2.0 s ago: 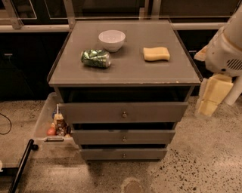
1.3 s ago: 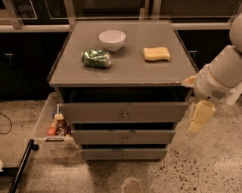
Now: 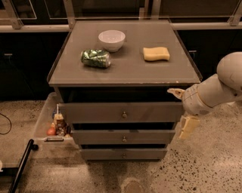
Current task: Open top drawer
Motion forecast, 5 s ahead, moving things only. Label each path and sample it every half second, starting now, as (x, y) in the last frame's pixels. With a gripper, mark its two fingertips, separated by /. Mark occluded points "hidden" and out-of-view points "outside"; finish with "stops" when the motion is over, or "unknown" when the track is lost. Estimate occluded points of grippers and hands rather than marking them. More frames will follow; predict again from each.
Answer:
robot gripper: (168, 90)/(181, 139) (165, 92)/(176, 139) (161, 92)/(171, 138) (156, 92)/(167, 137) (152, 94)/(162, 136) (150, 94)/(160, 135) (150, 94)/(160, 134) (150, 100)/(156, 129) (150, 103)/(155, 126) (151, 107)/(154, 123) (150, 105)/(156, 128)

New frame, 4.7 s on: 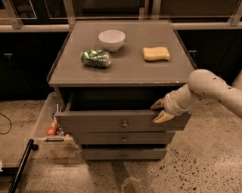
gray top drawer: (124, 110) (124, 110) (124, 111) (124, 113) (124, 115) (124, 115) (124, 118) (124, 121) stops
robot gripper: (151, 108)/(154, 121) (150, 103)/(158, 131) (152, 106)/(157, 130) (154, 113)/(156, 128) (155, 118)/(157, 131) (155, 117)/(157, 131) (157, 122)/(161, 140) (160, 126)/(174, 159) (170, 128)/(192, 178) (177, 131)/(201, 189) (171, 128)/(195, 184)

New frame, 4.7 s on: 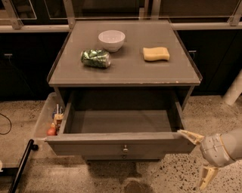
gray top drawer: (124, 122) (124, 122) (124, 122) (124, 122) (124, 122) (124, 124) (124, 126) (124, 126) (124, 127) stops
robot gripper: (177, 131)/(201, 189) (167, 127)/(191, 182) (155, 124)/(179, 176) (156, 126)/(176, 174) (156, 126)/(172, 169) (158, 134)/(166, 160) (159, 136)/(162, 154) (159, 137)/(163, 155) (160, 140)/(165, 160) (161, 142)/(166, 162) (162, 142)/(166, 160)

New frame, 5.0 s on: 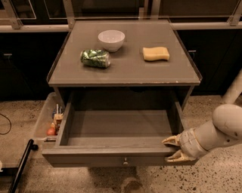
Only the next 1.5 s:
robot gripper: (162, 142)/(166, 160) (161, 143)/(167, 163) (156, 132)/(171, 168) (150, 120)/(175, 169)

